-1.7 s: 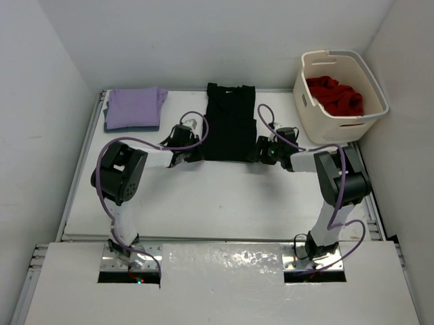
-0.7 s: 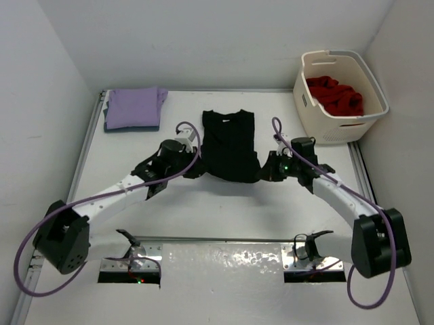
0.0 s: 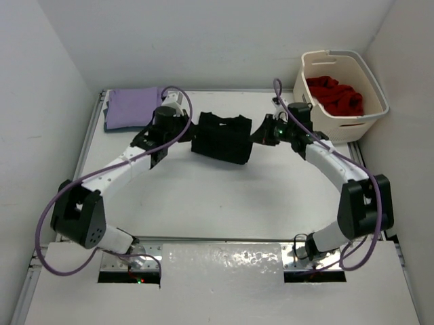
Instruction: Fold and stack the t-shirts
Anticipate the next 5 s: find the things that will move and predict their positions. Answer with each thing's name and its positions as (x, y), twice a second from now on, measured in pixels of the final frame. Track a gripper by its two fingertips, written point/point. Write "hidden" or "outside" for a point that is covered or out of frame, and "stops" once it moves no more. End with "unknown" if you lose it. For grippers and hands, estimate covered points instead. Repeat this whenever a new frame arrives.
black t-shirt: (222, 138) (221, 130) (220, 125) stops
robot's left gripper: (197, 128)/(198, 128) (203, 108)/(204, 107) (195, 103)/(213, 100) (206, 92)/(224, 91) (206, 105)/(221, 101) (202, 102)/(217, 99) (204, 102)/(222, 101) (205, 130)/(221, 128) (195, 114)/(213, 113) (190, 122)/(207, 120) (200, 123)/(203, 123)
robot's right gripper: (249, 138)/(250, 139) (249, 117)/(249, 118) (239, 99)/(253, 104) (229, 101)/(244, 104) (225, 106)/(239, 110) (229, 109)/(243, 112) (226, 115)/(239, 114) (222, 134)/(235, 134) (229, 131)/(244, 129) (235, 146)/(249, 146) (239, 147)/(253, 146)

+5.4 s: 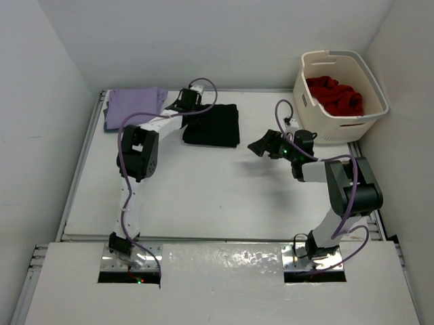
black t-shirt: (212, 125) (181, 113) (161, 102) (151, 95) (146, 97) (140, 104) (137, 105) stops
robot's left gripper: (193, 120)/(195, 120) (171, 91)/(173, 92) (148, 75)/(150, 76) (146, 76)/(148, 77) (131, 74)/(134, 75) (123, 92)/(125, 93) (117, 90)/(120, 91) (105, 84)/(128, 89) (141, 79)/(167, 76) (164, 116)/(188, 114) (180, 120)/(201, 122)
robot's right gripper: (249, 146)/(263, 147) (252, 145)/(267, 146) (254, 147)/(271, 147) (254, 149)/(270, 150) (252, 149)/(268, 151) (251, 149)/(266, 151) (250, 151)/(266, 153) (250, 151)/(266, 153) (258, 142)/(277, 142) (294, 65)/(320, 68) (333, 94)/(353, 101)

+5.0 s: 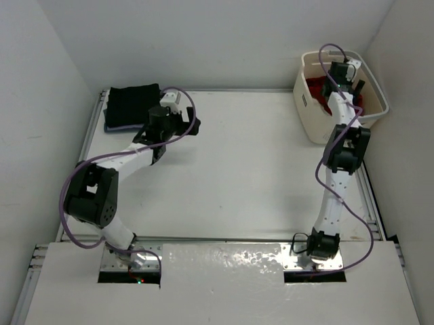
red t-shirt: (335, 97) (335, 97) (332, 91) (286, 63) (234, 101) (225, 156) (229, 161) (229, 161) (229, 161) (226, 158) (216, 147)
robot's left gripper: (179, 119)/(200, 122) (182, 114)/(203, 117) (186, 114)/(206, 117) (180, 115)/(201, 119) (151, 126)/(174, 119) (140, 168)/(160, 155) (161, 164)/(181, 155) (175, 159)/(189, 154) (184, 156)/(185, 156) (180, 139)/(180, 139) (160, 104)/(161, 104)
robot's right gripper: (331, 93)/(352, 100) (338, 102)/(345, 105) (336, 80)/(336, 80) (289, 4)/(290, 4) (280, 35)/(282, 35) (262, 141)/(285, 139) (241, 186)/(262, 176) (241, 199)/(261, 189) (235, 207)/(254, 194) (236, 194)/(241, 191) (280, 136)/(281, 136)

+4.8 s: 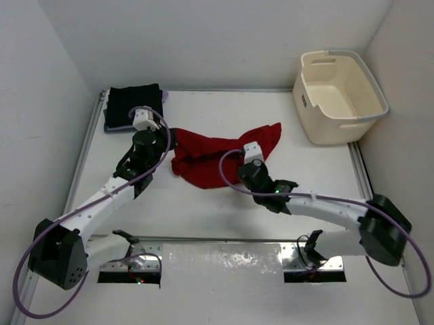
red t-shirt: (223, 154) (207, 139) (199, 137) (197, 161) (225, 181) (225, 180) (226, 179) (227, 178) (228, 177) (227, 177) (224, 175)
robot's left gripper: (174, 130)/(175, 129) (130, 85)/(131, 84) (17, 65)/(18, 66) (89, 18)/(90, 18) (165, 98)/(185, 94) (173, 101)/(197, 97) (172, 145)/(193, 142) (161, 143)/(182, 138) (164, 141)/(185, 136) (162, 138)/(182, 132) (160, 131)/(179, 124)
robot's right gripper: (253, 171)/(254, 171) (301, 114)/(302, 114) (366, 77)/(367, 76) (322, 70)/(323, 70) (267, 115)/(288, 104) (263, 125)/(286, 118) (256, 148)/(277, 146) (276, 144)/(297, 145) (280, 148)/(303, 147) (282, 171)/(304, 174) (295, 170)/(316, 174)

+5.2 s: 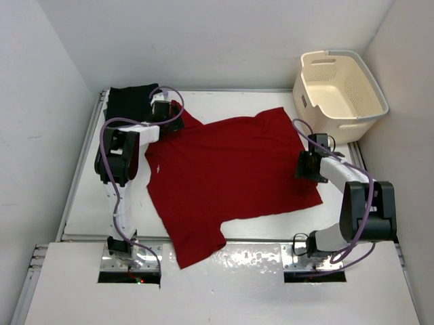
robot's right gripper: (301, 177)/(317, 180) (300, 172)/(305, 173) (314, 165)/(315, 166) (290, 168)/(293, 168) (288, 167)/(296, 168) (319, 177)/(330, 181) (302, 167)/(312, 170) (308, 177)/(312, 178) (317, 174)/(320, 174) (292, 155)/(296, 155) (305, 159)/(309, 159)

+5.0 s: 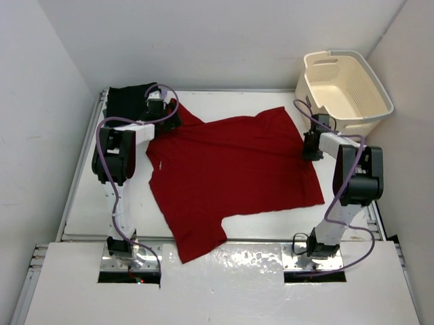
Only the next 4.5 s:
red t-shirt: (227, 173) (227, 173) (226, 172) (225, 160) (224, 153) stops
robot's left gripper: (159, 129)/(178, 122) (163, 130)/(183, 125) (169, 138)/(190, 134) (184, 109)/(203, 106) (175, 108)/(196, 105) (153, 177)/(174, 167) (154, 207)/(174, 194) (153, 227)/(174, 213) (156, 227)/(169, 218) (168, 214)/(168, 213)
robot's right gripper: (305, 159)/(309, 159) (287, 160)/(299, 160) (269, 164)/(291, 163) (269, 156)/(290, 156) (270, 145)/(292, 145) (295, 185)/(318, 193) (301, 192)/(320, 201) (301, 193)/(309, 199) (302, 197)/(307, 201) (301, 200)/(302, 201)

